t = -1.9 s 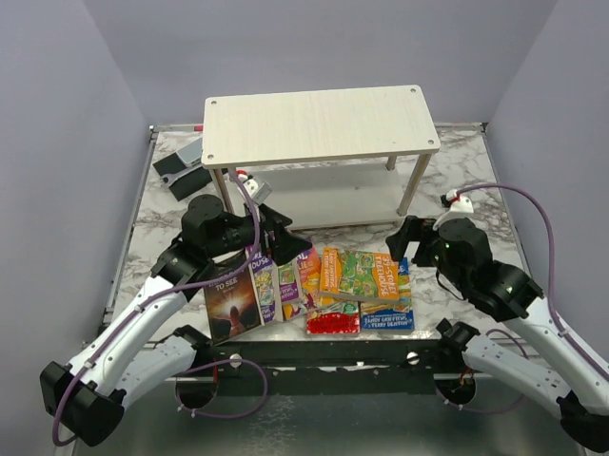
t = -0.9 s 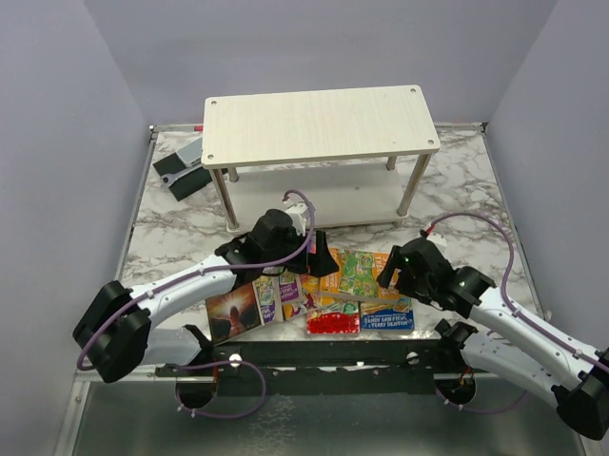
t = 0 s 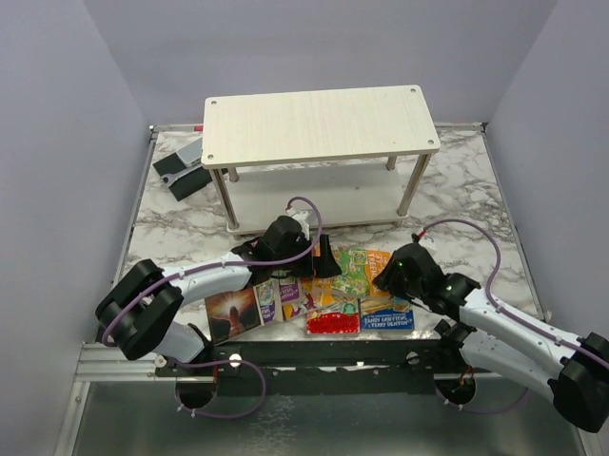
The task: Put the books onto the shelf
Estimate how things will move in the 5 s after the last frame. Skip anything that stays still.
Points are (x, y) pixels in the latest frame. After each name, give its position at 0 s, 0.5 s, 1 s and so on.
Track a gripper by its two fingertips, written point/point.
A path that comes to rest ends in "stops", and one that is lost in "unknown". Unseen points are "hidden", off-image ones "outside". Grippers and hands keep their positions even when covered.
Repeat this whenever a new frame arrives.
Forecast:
orange 39-Storey Treehouse book: (351, 274) (348, 269) (346, 266) (349, 273) (348, 273) (343, 259) (330, 238) (314, 227) (307, 224) stops
robot's left gripper: (315, 272)/(341, 273) (316, 272)/(340, 271) (321, 271)/(341, 270) (327, 279)/(330, 279) (326, 278)/(330, 277) (324, 266)/(327, 266) (308, 247)/(310, 246) (295, 242)/(296, 241) (290, 245)/(291, 243) (284, 244)/(284, 242) (282, 252)/(283, 244)
robot's right gripper: (376, 280)/(387, 284) (373, 277)/(380, 279) (373, 277)/(378, 280) (377, 285)/(381, 287) (374, 283)/(386, 288) (370, 268)/(389, 273) (348, 265)/(360, 267) (324, 263)/(336, 264) (303, 253)/(319, 258) (304, 240)/(305, 240) (311, 242)/(313, 243)

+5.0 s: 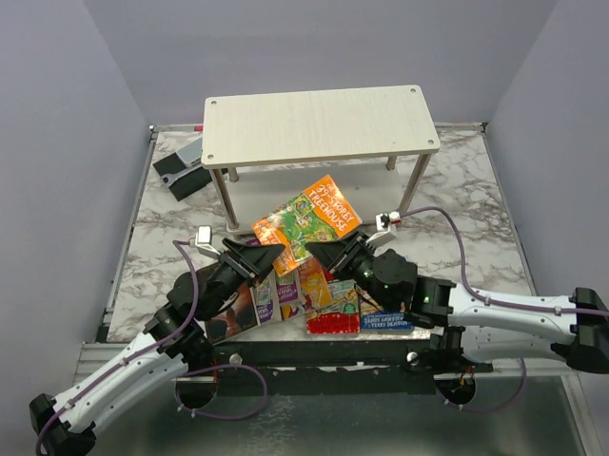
orange 39-Storey Treehouse book: (306, 225) (344, 234) (335, 245) (325, 257) (317, 266) (317, 268) (317, 269) (315, 266) (308, 250) (304, 245) (295, 204)
robot's left gripper: (282, 251)/(283, 244) (279, 261)/(291, 250) (288, 250)/(312, 247) (288, 246)/(311, 247) (299, 253)/(314, 259) (309, 263)/(312, 270) (309, 272)/(310, 273) (307, 269)/(307, 272) (302, 254)/(303, 256) (299, 248)/(300, 249) (274, 225)/(290, 231)
robot's right gripper: (310, 242)/(312, 243) (347, 252)/(350, 252) (364, 269)/(367, 268) (352, 273)/(356, 272) (328, 278)/(330, 276) (330, 279)/(332, 277) (334, 279)/(335, 277) (328, 281)/(334, 269) (324, 282)/(327, 270) (322, 273)/(322, 272) (321, 255)/(323, 253)

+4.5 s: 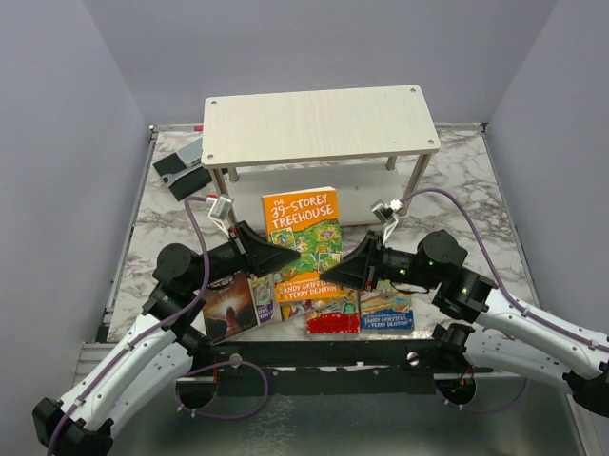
orange 39-Storey Treehouse book: (304, 245) (295, 201) (279, 148) (259, 117) (256, 110) (255, 117) (253, 126) stops
robot's left gripper: (299, 247)/(300, 249) (263, 221)/(284, 226) (214, 219)/(247, 219) (221, 230)/(254, 233) (227, 231)/(259, 236) (227, 231)/(259, 236) (226, 231)/(258, 236) (216, 209)/(250, 209) (239, 192)/(247, 191) (248, 180)/(248, 180) (245, 173)/(245, 173)
robot's right gripper: (321, 273)/(322, 271) (319, 245)/(321, 243) (292, 180)/(296, 179) (271, 145)/(274, 145) (264, 137)/(267, 139) (262, 137)/(269, 141) (264, 130)/(280, 137) (289, 129)/(309, 132) (315, 132)/(318, 132) (306, 132)/(306, 132) (290, 138)/(290, 138)

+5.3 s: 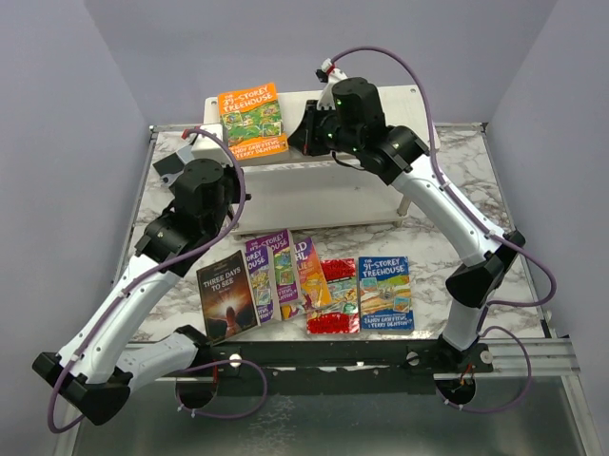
robot's left gripper: (241, 169)/(241, 169) (243, 165)/(243, 165) (245, 165)/(245, 165) (243, 162)/(243, 162) (246, 159)/(246, 159) (238, 170)/(250, 169) (229, 227)/(263, 224) (228, 257)/(259, 245) (226, 281)/(253, 262) (229, 287)/(253, 269) (230, 285)/(254, 267)
robot's right gripper: (287, 141)/(287, 141) (296, 141)/(296, 141) (290, 159)/(290, 159) (275, 170)/(275, 170) (272, 160)/(272, 160) (285, 189)/(295, 186) (285, 240)/(302, 234) (266, 268)/(285, 264) (262, 278)/(281, 274) (263, 276)/(276, 273) (272, 274)/(273, 274)

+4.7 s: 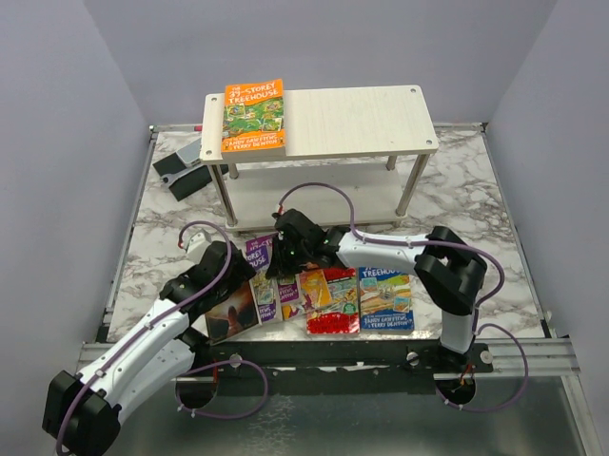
purple 52-Storey Treehouse book: (250, 287) (263, 286) (275, 283) (287, 280) (299, 276) (303, 276) (306, 274) (309, 275) (314, 264) (316, 254) (316, 248)
magenta Treehouse book: (273, 269) (283, 268) (285, 268) (285, 267) (285, 267) (287, 265) (287, 264) (285, 265) stops
robot's left gripper: (230, 285)/(253, 268) (235, 284)/(260, 266) (246, 279)/(272, 264) (266, 282)/(290, 273) (278, 280)/(299, 272) (287, 275)/(304, 269) (296, 272)/(298, 270) (298, 273)/(301, 272) (301, 255)/(304, 255) (301, 247)/(303, 248) (302, 244)/(303, 244)
robot's right gripper: (271, 275)/(272, 275) (283, 274)/(283, 274) (313, 268)/(314, 268) (326, 268)/(326, 268) (327, 268)/(327, 268) (330, 269)/(331, 269) (332, 271)/(333, 271) (335, 278)/(346, 280) (340, 274)/(357, 275) (346, 274)/(357, 269) (333, 272)/(340, 265)

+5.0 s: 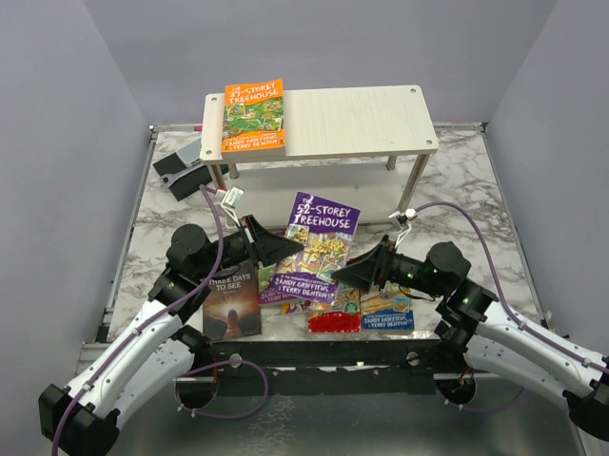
purple 52-Storey Treehouse book: (316, 248) (315, 237) (307, 229) (300, 225) (298, 225) (310, 222) (321, 191) (324, 136) (325, 101) (323, 106) (320, 109)
robot's left gripper: (302, 244)/(303, 244) (299, 233)/(300, 233) (294, 225)/(296, 226) (284, 222)/(287, 222) (281, 221)/(284, 222) (272, 220)/(284, 223) (247, 208)/(271, 213) (242, 220)/(271, 227) (248, 232)/(277, 241) stops
robot's right gripper: (333, 272)/(340, 265) (323, 276)/(325, 269) (321, 273)/(320, 265) (300, 271)/(305, 265) (303, 263)/(305, 262) (314, 263)/(316, 262) (323, 237)/(326, 236) (323, 163)/(327, 162) (332, 134)/(335, 135) (325, 134)/(328, 136) (325, 132)/(329, 137)

